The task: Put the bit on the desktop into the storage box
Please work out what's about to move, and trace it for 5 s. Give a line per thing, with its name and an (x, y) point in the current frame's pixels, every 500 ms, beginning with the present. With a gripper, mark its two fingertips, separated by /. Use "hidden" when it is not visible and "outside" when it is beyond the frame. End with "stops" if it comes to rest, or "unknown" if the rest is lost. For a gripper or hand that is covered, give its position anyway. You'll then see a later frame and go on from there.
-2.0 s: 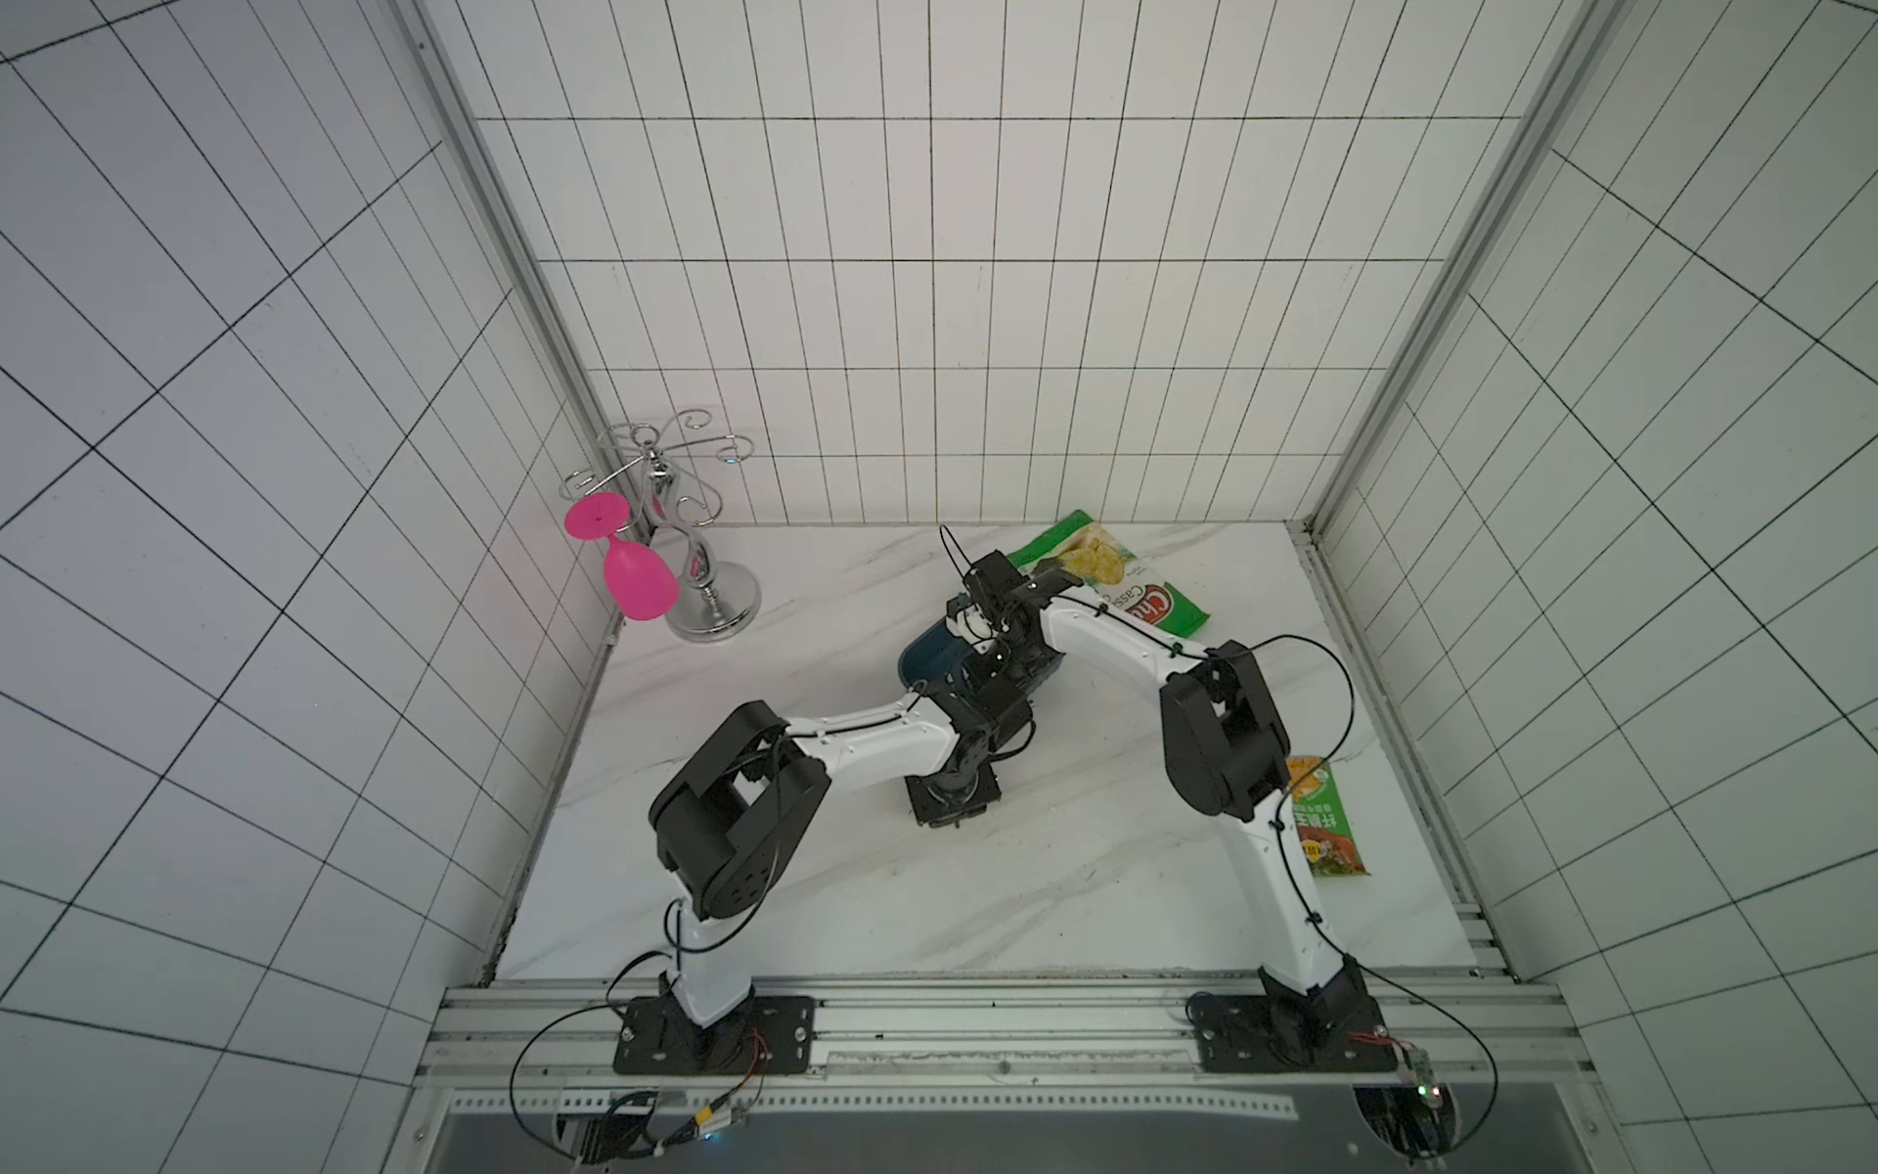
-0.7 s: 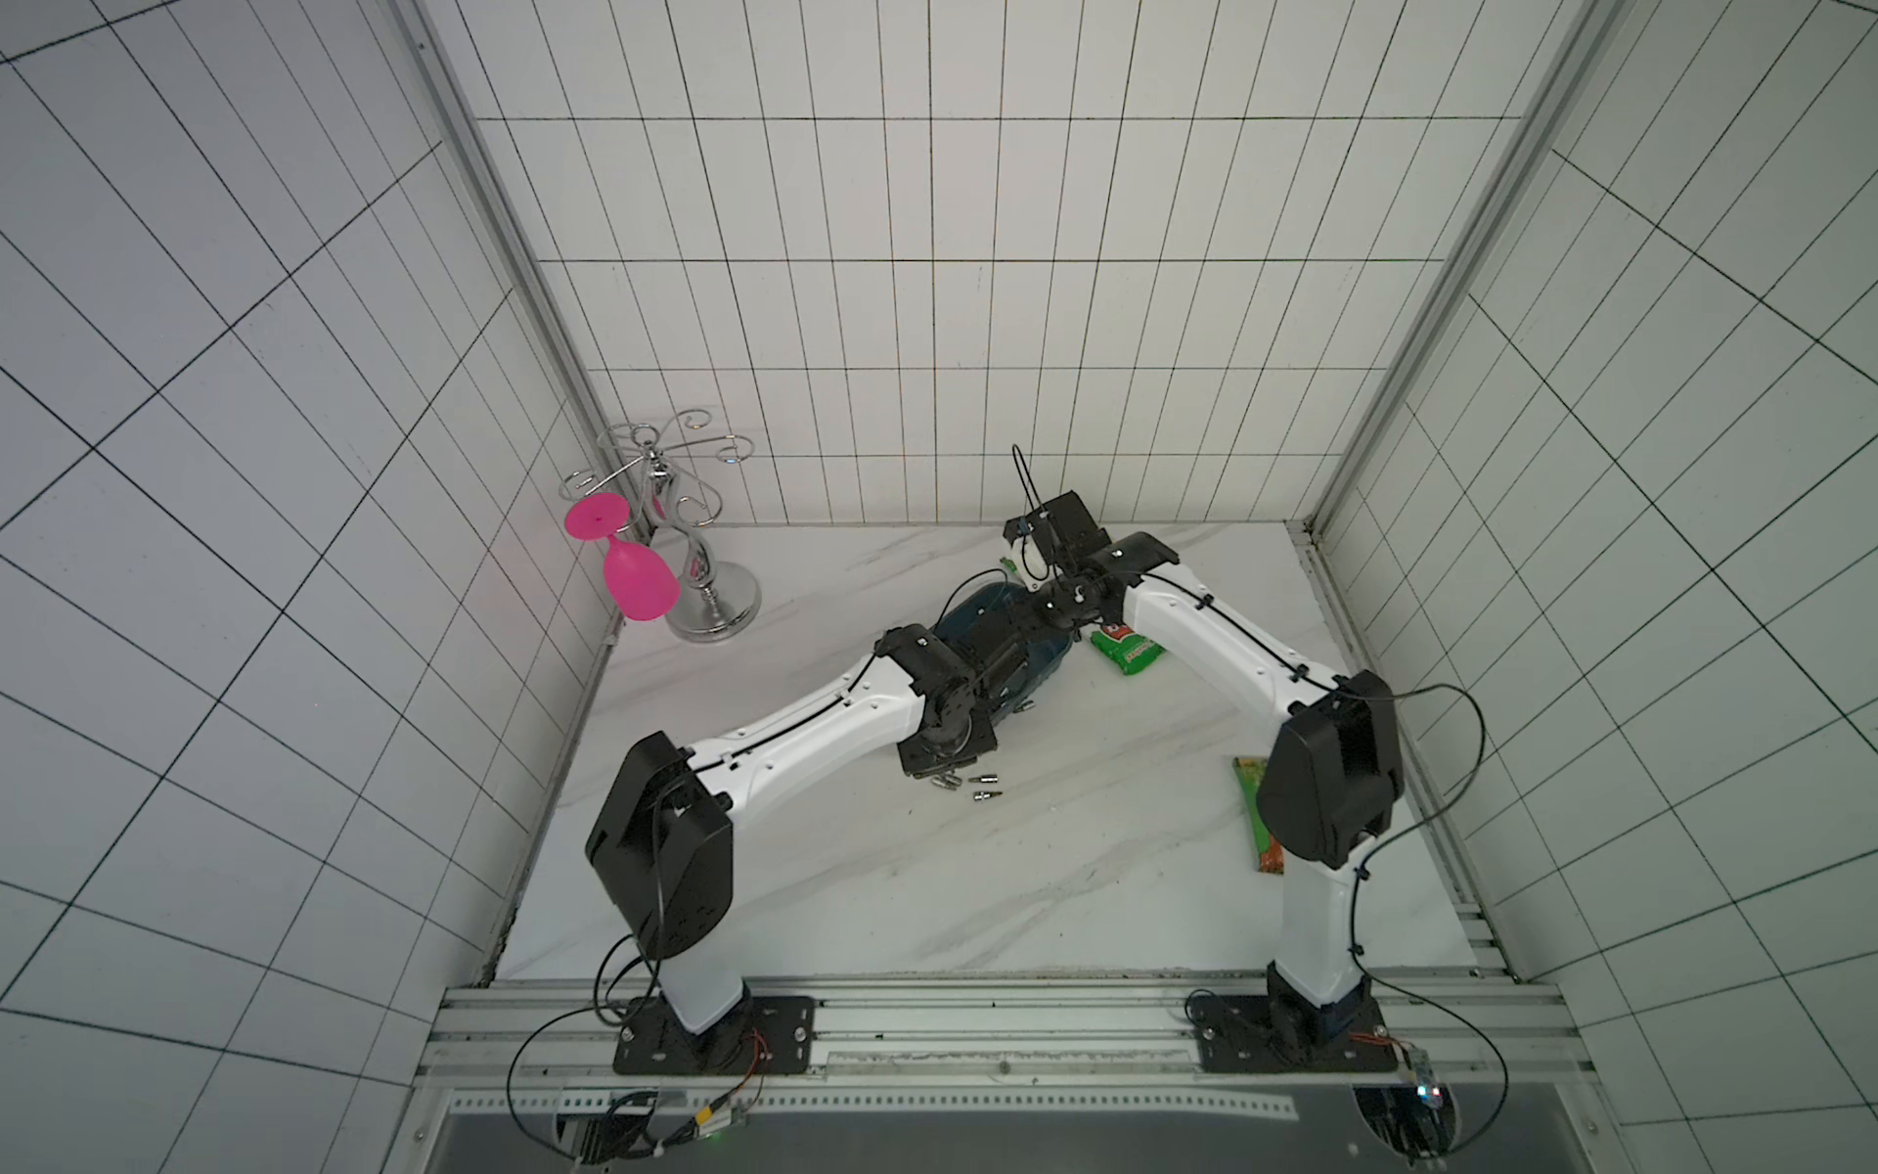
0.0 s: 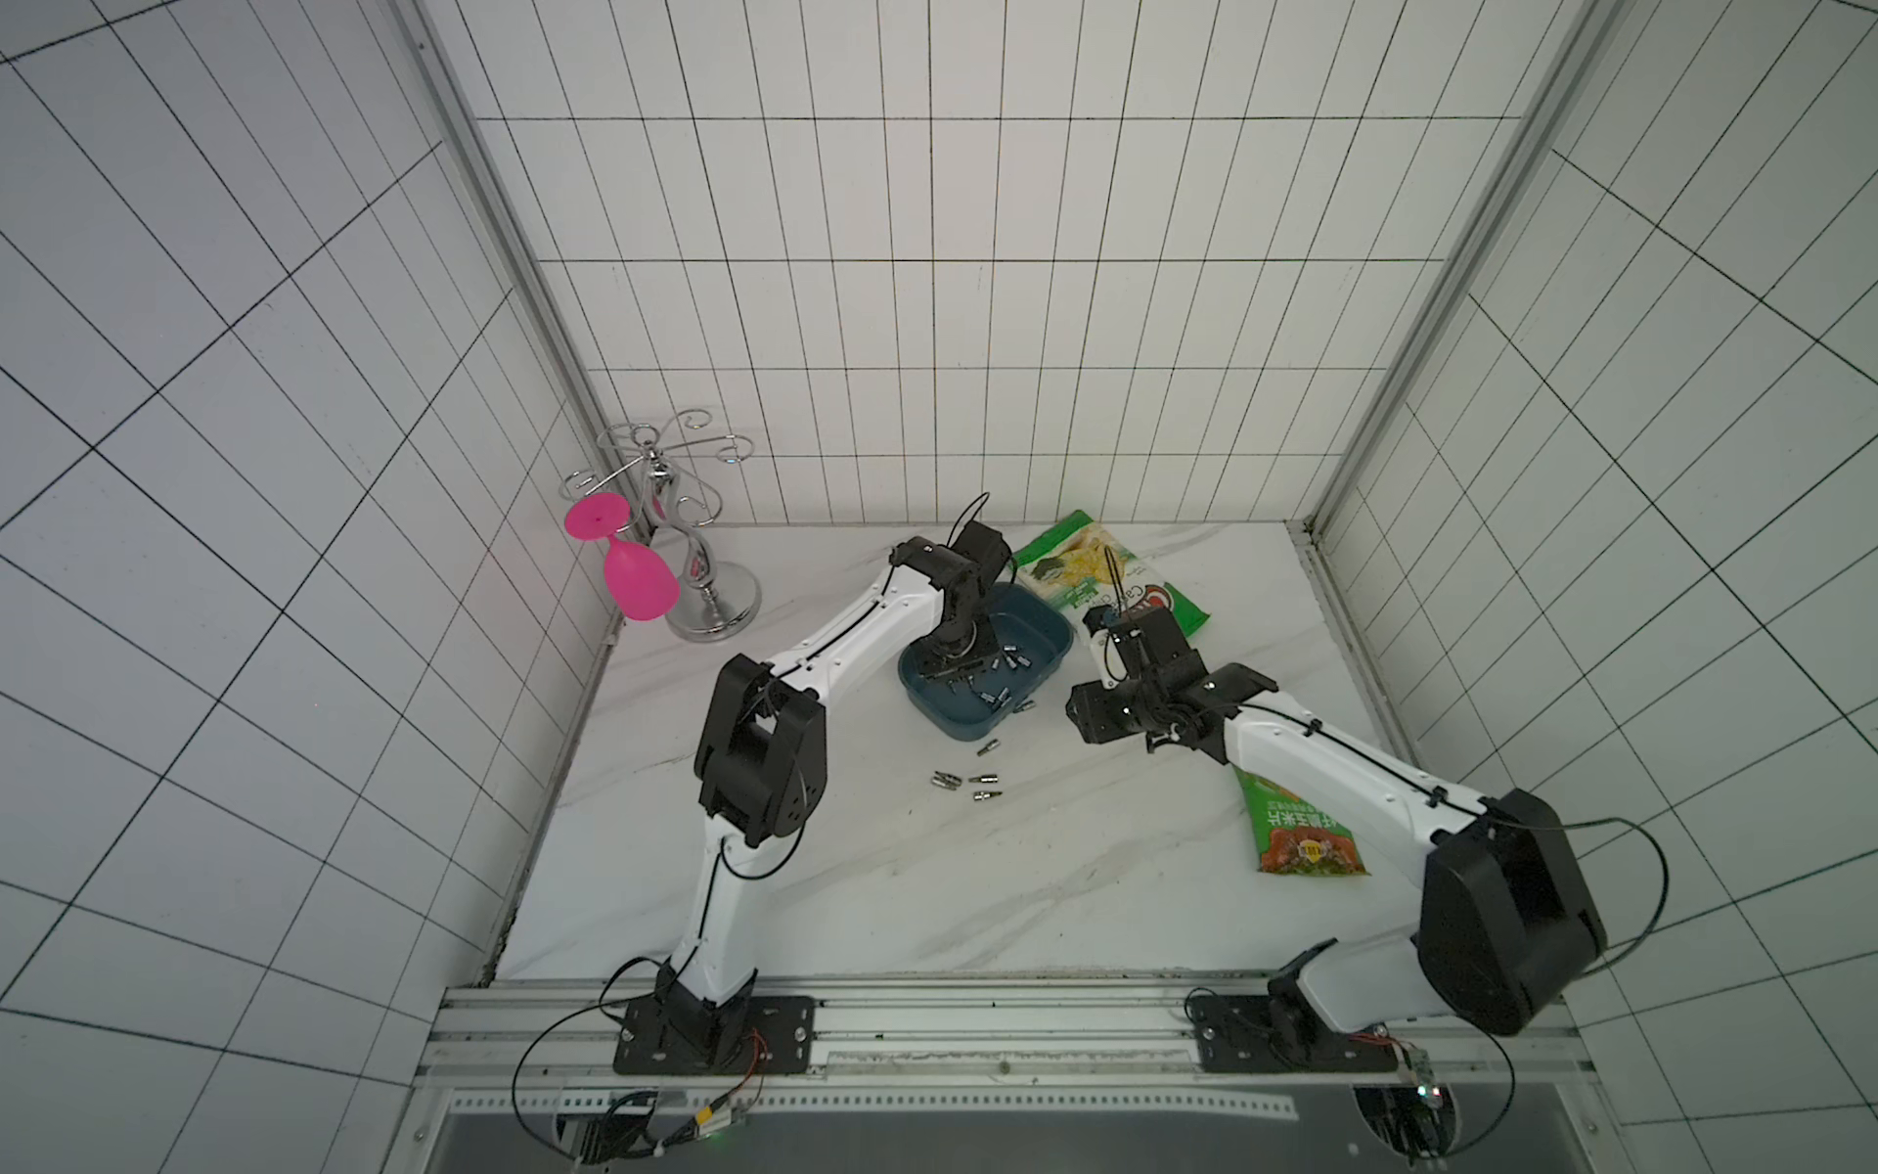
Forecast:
robot's left gripper: (960, 674)/(966, 673) (949, 687)/(955, 685) (958, 685)/(964, 683) (961, 682)/(967, 680) (957, 685)/(965, 683) (949, 673)/(963, 668) (891, 674)/(906, 667) (865, 703)/(880, 696) (855, 720)/(870, 713) (851, 731)/(866, 724) (848, 739)/(863, 731)
robot's right gripper: (1066, 712)/(1101, 702) (1037, 733)/(1072, 720) (1028, 751)/(1059, 737) (1011, 771)/(1041, 754) (994, 798)/(1021, 779) (979, 813)/(1005, 794) (958, 803)/(983, 783) (958, 809)/(982, 789) stops

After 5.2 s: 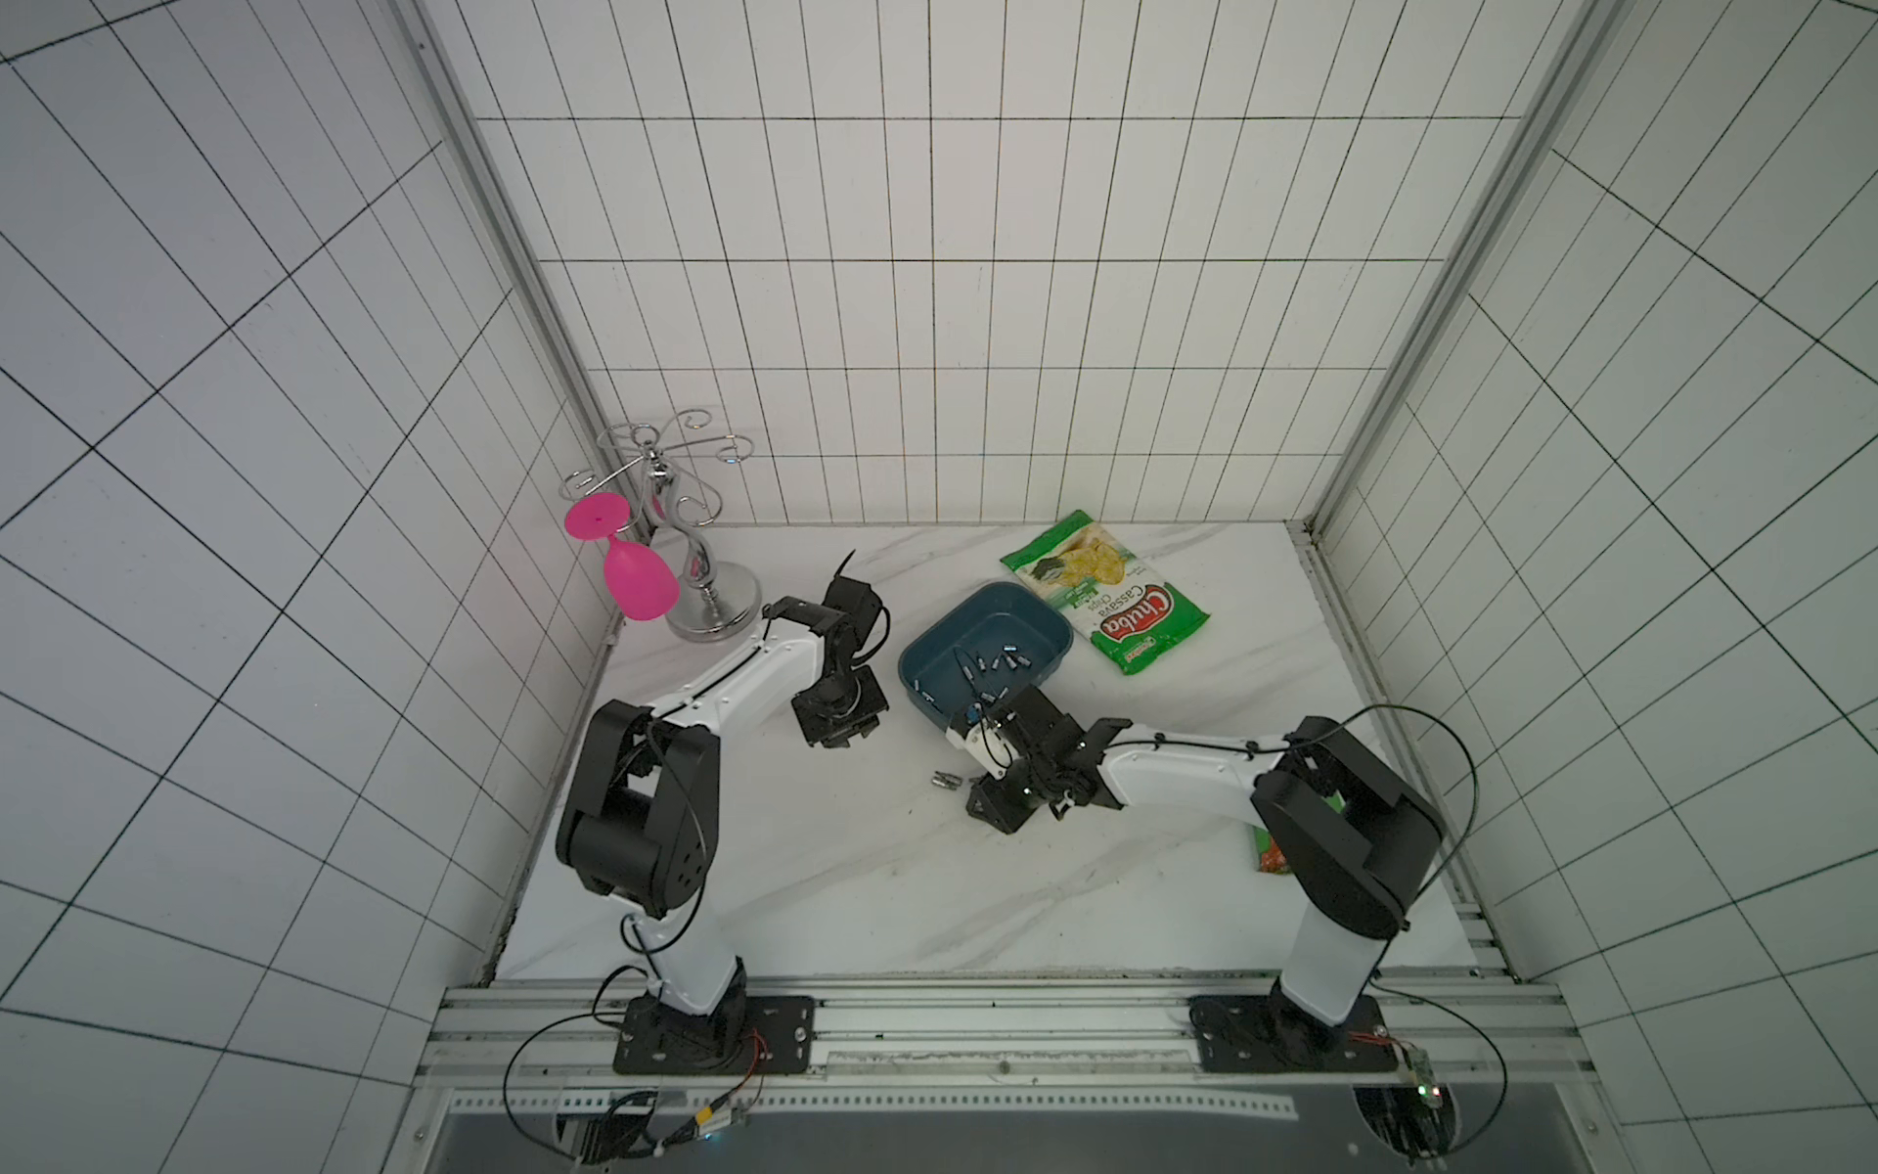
robot's left gripper: (848, 742)/(863, 734) (845, 748)/(860, 741) (844, 747)/(860, 740) (847, 757)/(863, 749) (862, 770)/(877, 763) (892, 773)/(909, 762) (914, 783)/(932, 772) (922, 793)/(940, 782) stops
robot's right gripper: (970, 813)/(985, 798) (971, 817)/(987, 799) (976, 817)/(989, 803) (981, 814)/(986, 807) (1005, 780)/(1010, 774) (1002, 660)/(1008, 655) (982, 646)/(987, 642) (984, 666)/(989, 662) stops

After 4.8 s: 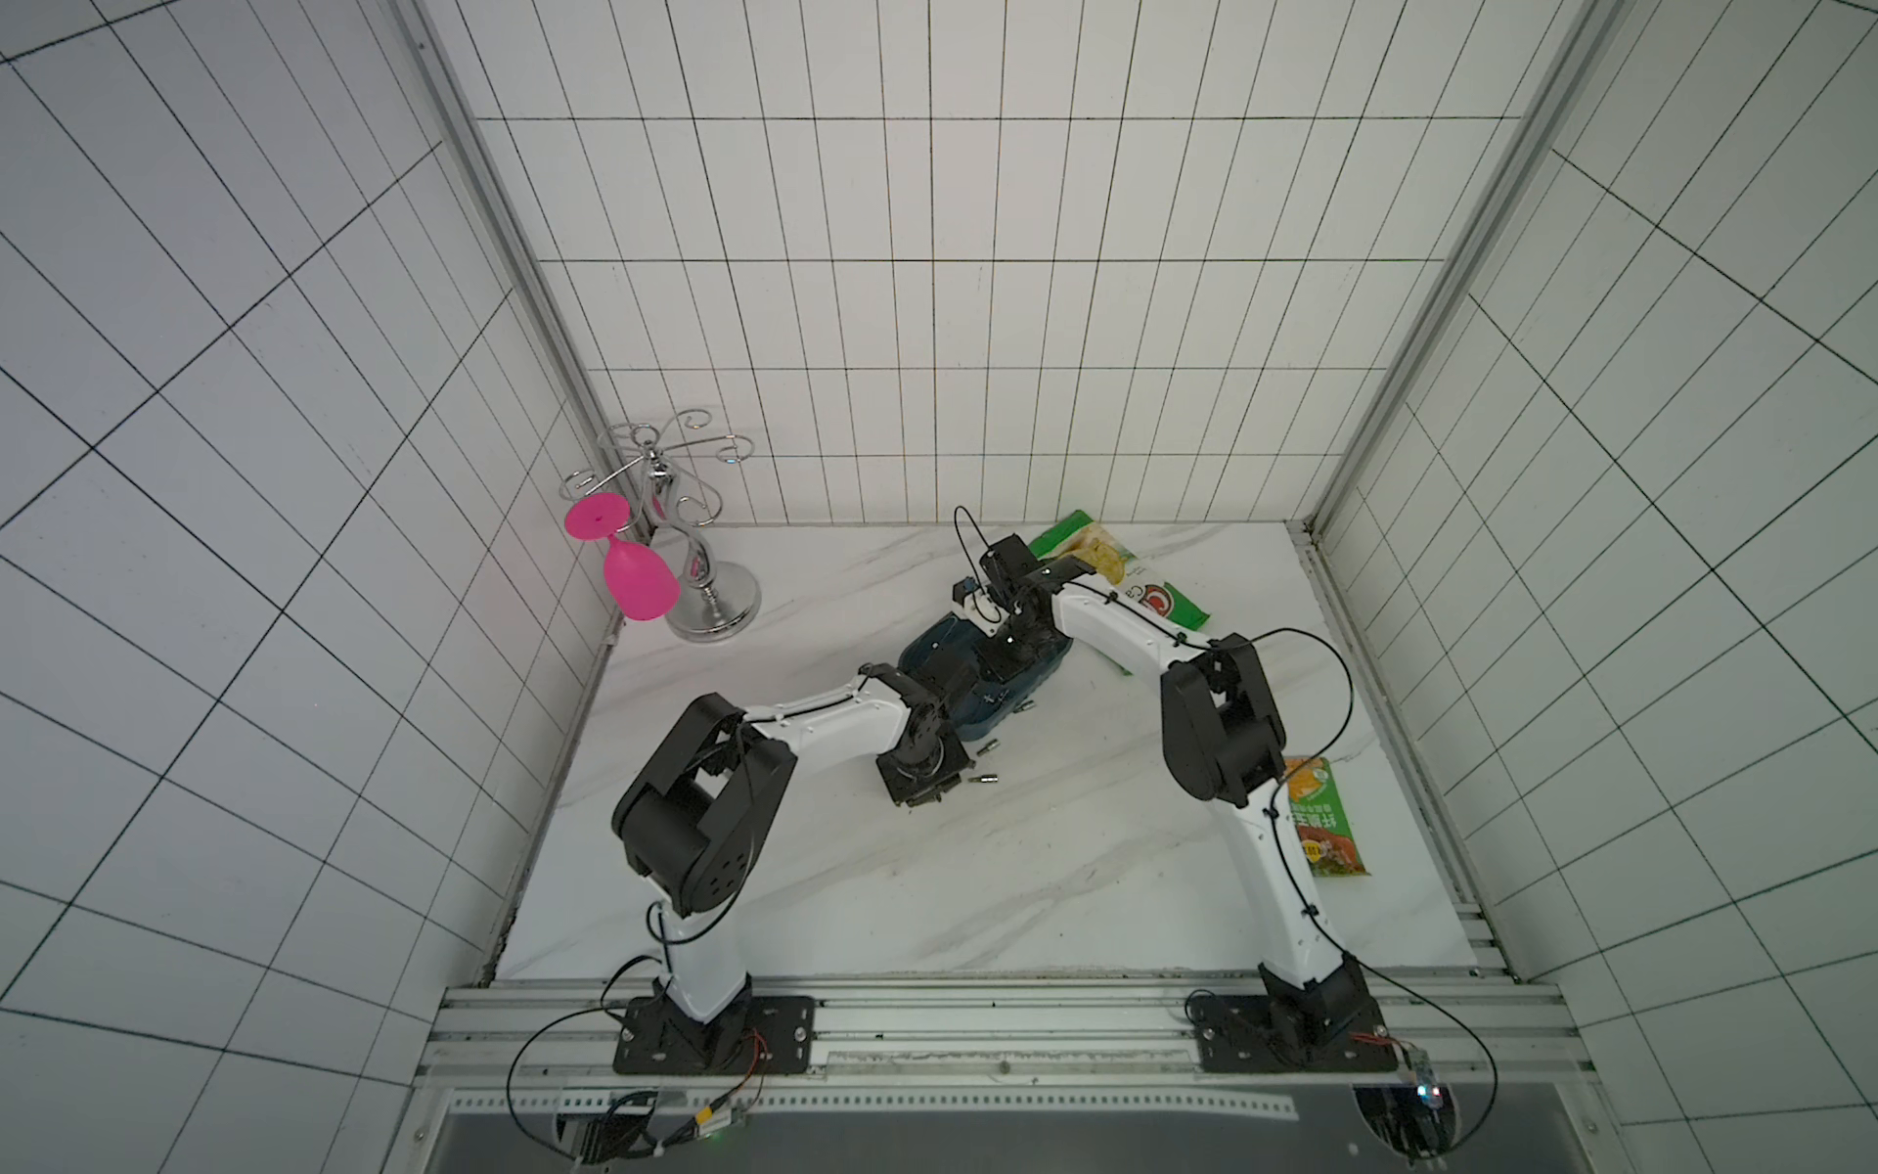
small metal bit: hidden hidden hidden hidden (951, 781) (941, 785) (930, 790) (915, 793) (897, 797) (876, 797) (855, 787)
robot's left gripper: (933, 796)/(945, 789) (932, 799)/(945, 793) (924, 793)/(938, 788) (926, 792)/(932, 790) (921, 784)/(927, 782) (928, 699)/(934, 696) (945, 680)/(951, 679) (949, 667)/(955, 665) (951, 681)/(956, 679) (946, 687)/(957, 684) (928, 635)/(945, 628)
robot's right gripper: (986, 675)/(994, 670) (980, 681)/(999, 669) (979, 677)/(999, 665) (979, 672)/(1001, 657) (989, 633)/(1015, 618) (1035, 676)/(1066, 661) (1045, 753)/(1078, 736) (1018, 773)/(1054, 751) (998, 794)/(1033, 769) (980, 789)/(1014, 763) (973, 787)/(998, 767)

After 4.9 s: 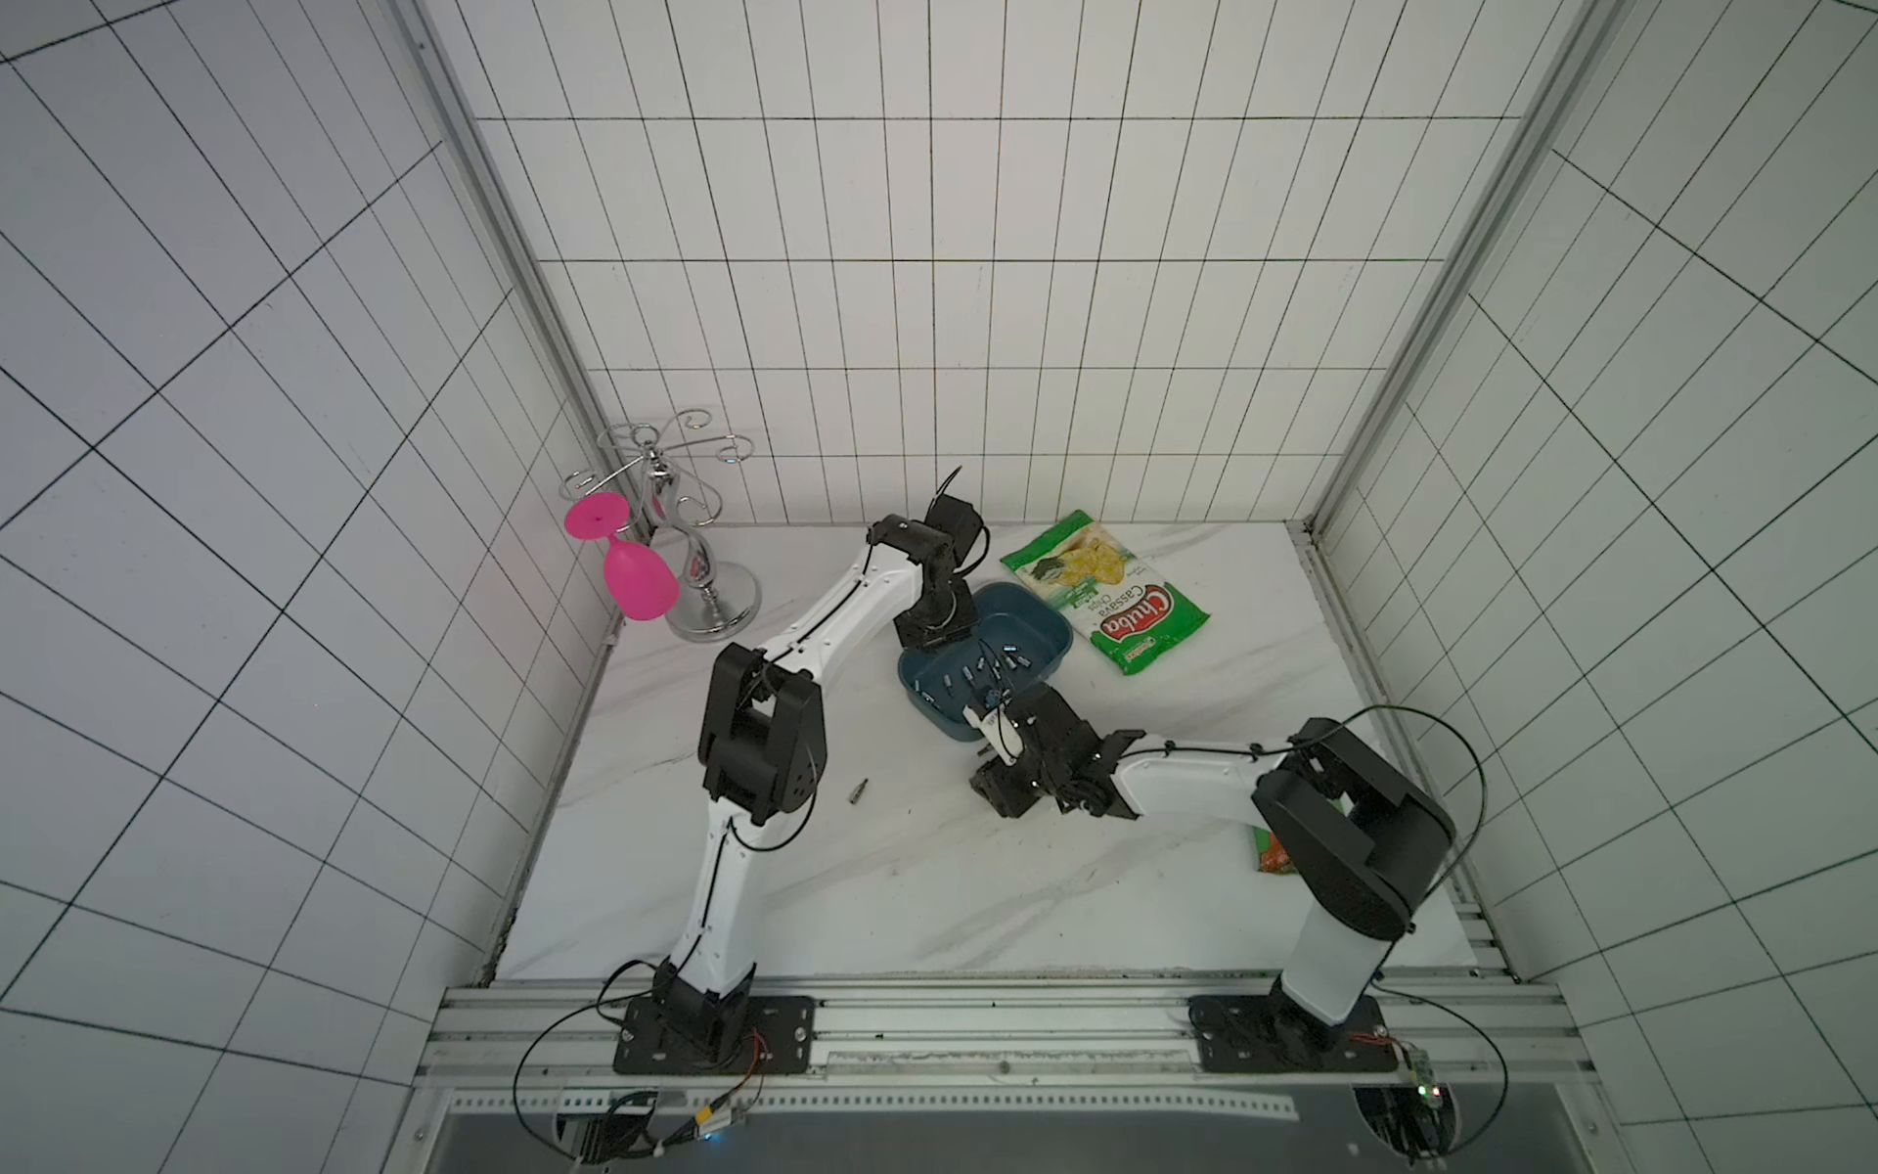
small metal bit: (860, 790) (838, 776) (825, 754) (827, 735) stops
robot's left gripper: (938, 646)/(955, 641) (826, 721)/(848, 711) (799, 765)/(824, 751) (797, 750)/(825, 728) (808, 722)/(834, 701) (832, 731)/(861, 711) (838, 747)/(868, 733) (830, 748)/(859, 736) (826, 735)/(845, 728) stops

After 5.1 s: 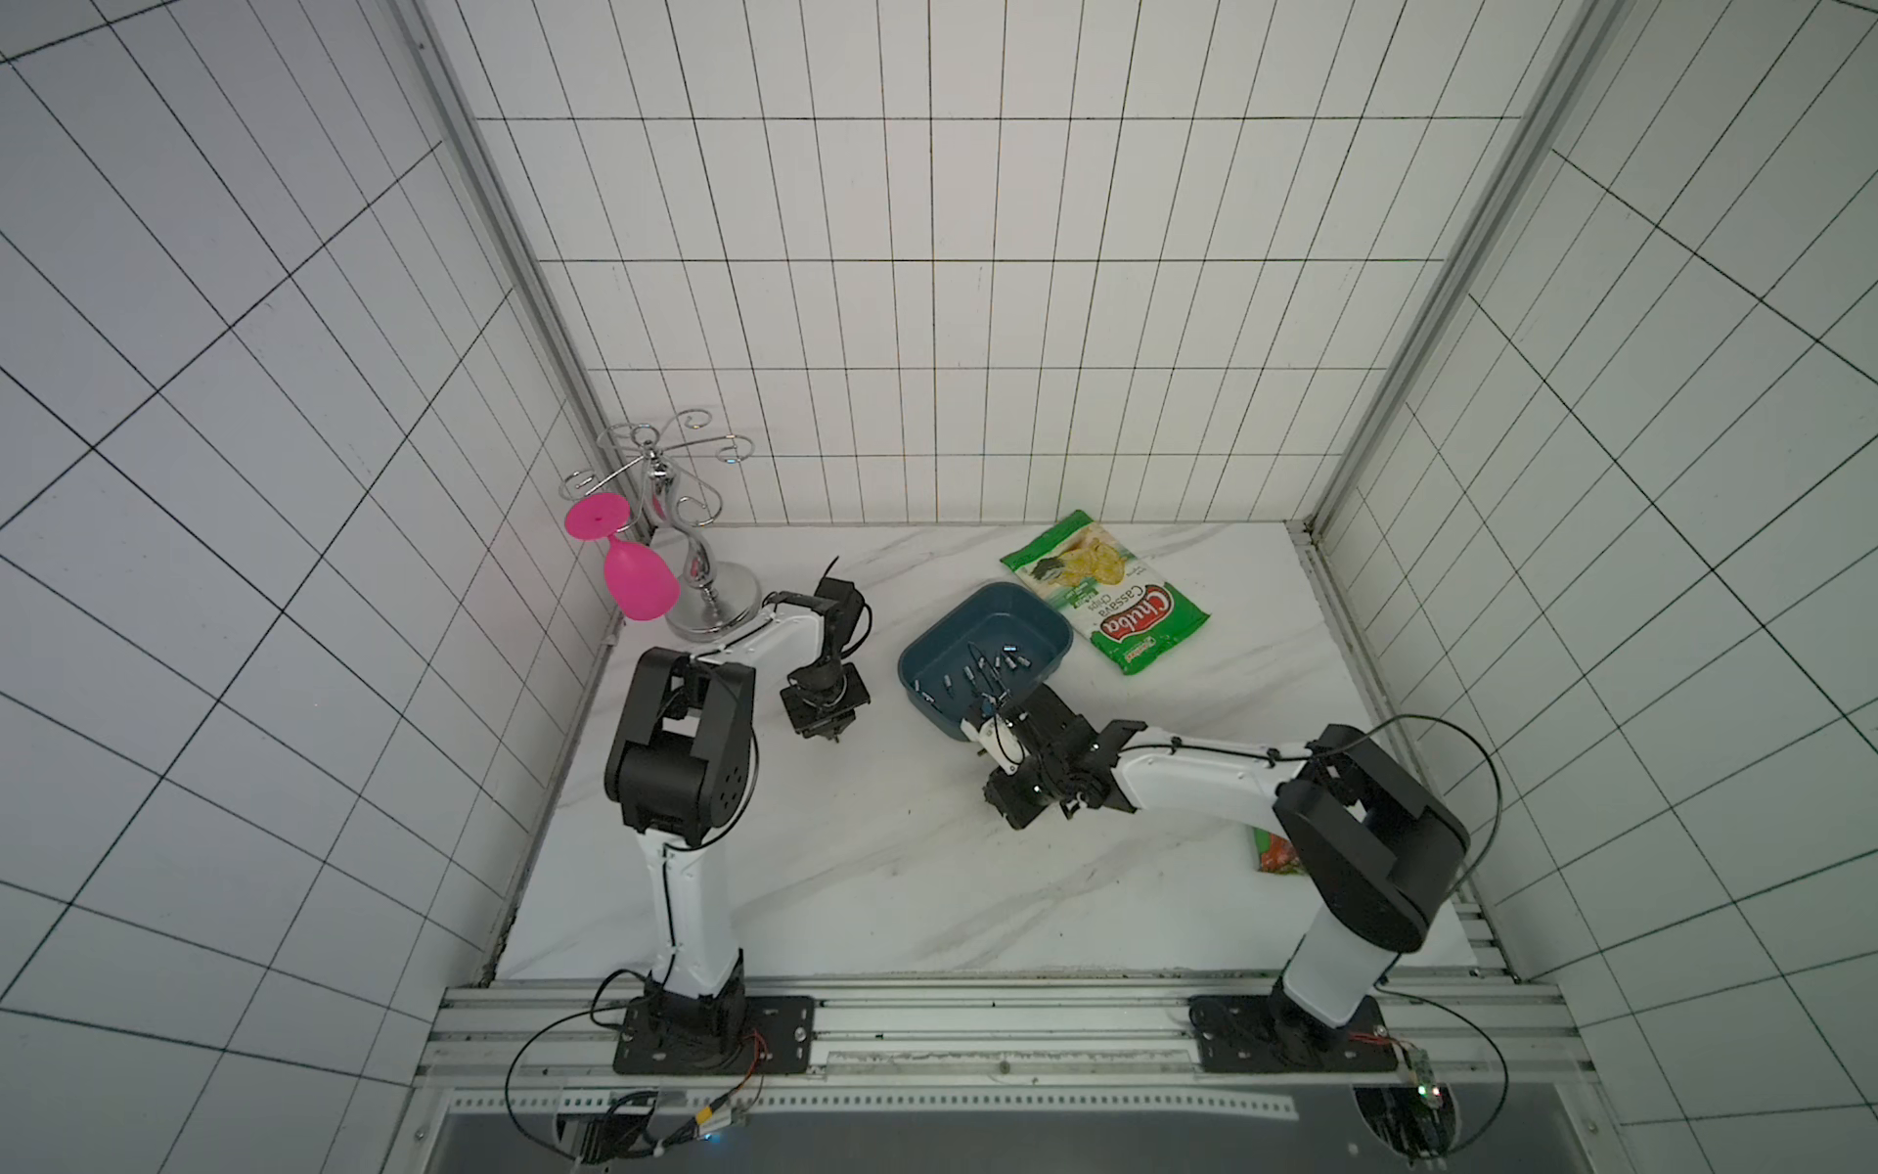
small metal bit: (833, 728) (833, 728) hidden hidden hidden hidden hidden hidden hidden hidden (895, 701)
robot's left gripper: (831, 735)/(836, 733) (828, 742)/(834, 739) (826, 739)/(832, 737) (859, 671)/(865, 668) (932, 646)/(938, 644) (965, 658)/(970, 656) (969, 671)/(973, 669) (965, 678)/(970, 676) (948, 688)/(963, 683) (919, 687)/(934, 681) (891, 697)/(906, 690)
robot's right gripper: (988, 798)/(993, 794) (991, 722)/(996, 718) (984, 644)/(989, 641) (996, 643)/(998, 642) (1031, 641)/(1058, 629) (1068, 711)/(1100, 701) (1044, 723)/(1076, 712) (1030, 725)/(1062, 714) (1026, 723)/(1059, 712) (1018, 714)/(1051, 702) (1012, 709)/(1045, 697)

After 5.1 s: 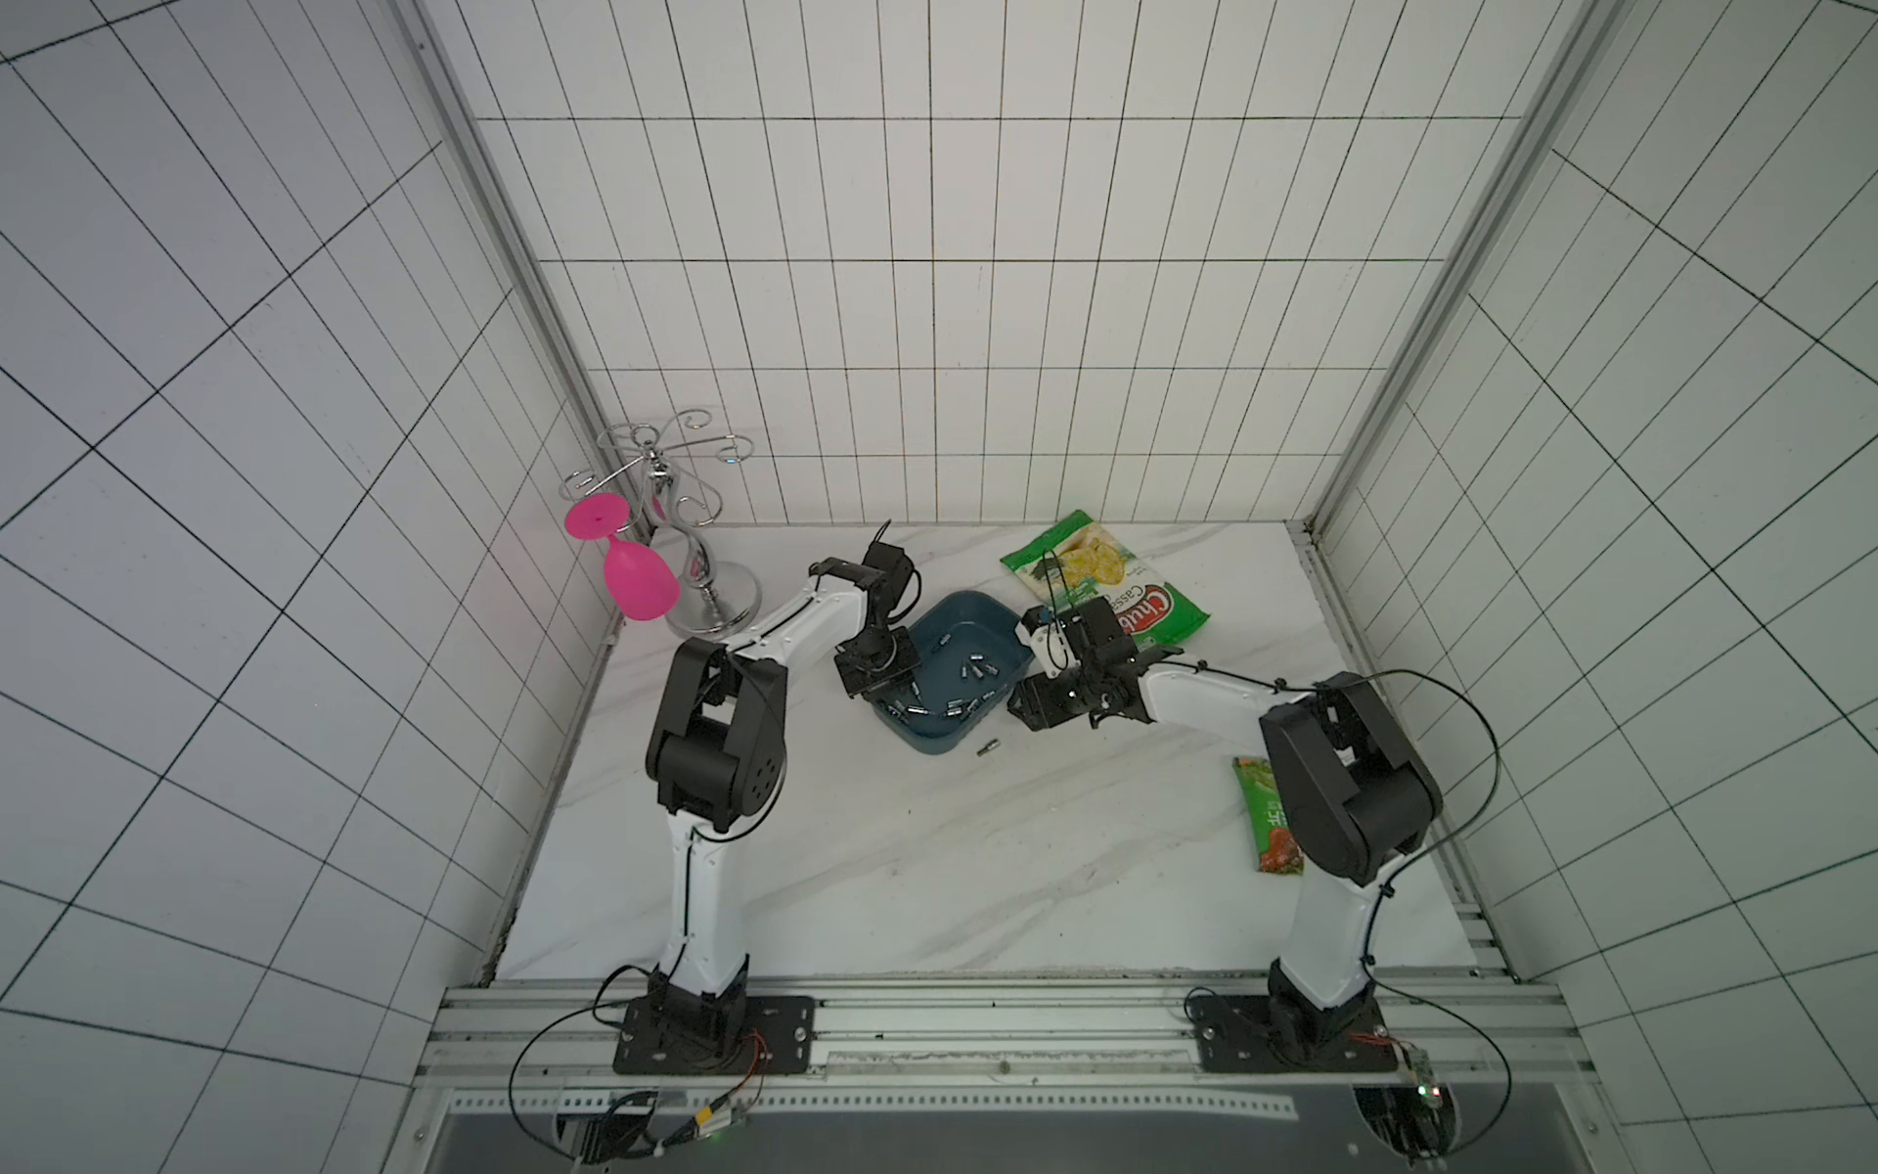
robot's right gripper: (1011, 706)/(1044, 694) (1009, 712)/(1042, 699) (1005, 713)/(1037, 698) (1006, 713)/(1037, 697) (1008, 712)/(1039, 696) (1011, 711)/(1038, 698) (1015, 710)/(1035, 701) (1018, 711)/(1037, 702) (1033, 715)/(1053, 706) (1024, 647)/(1045, 638) (958, 638)/(977, 628)

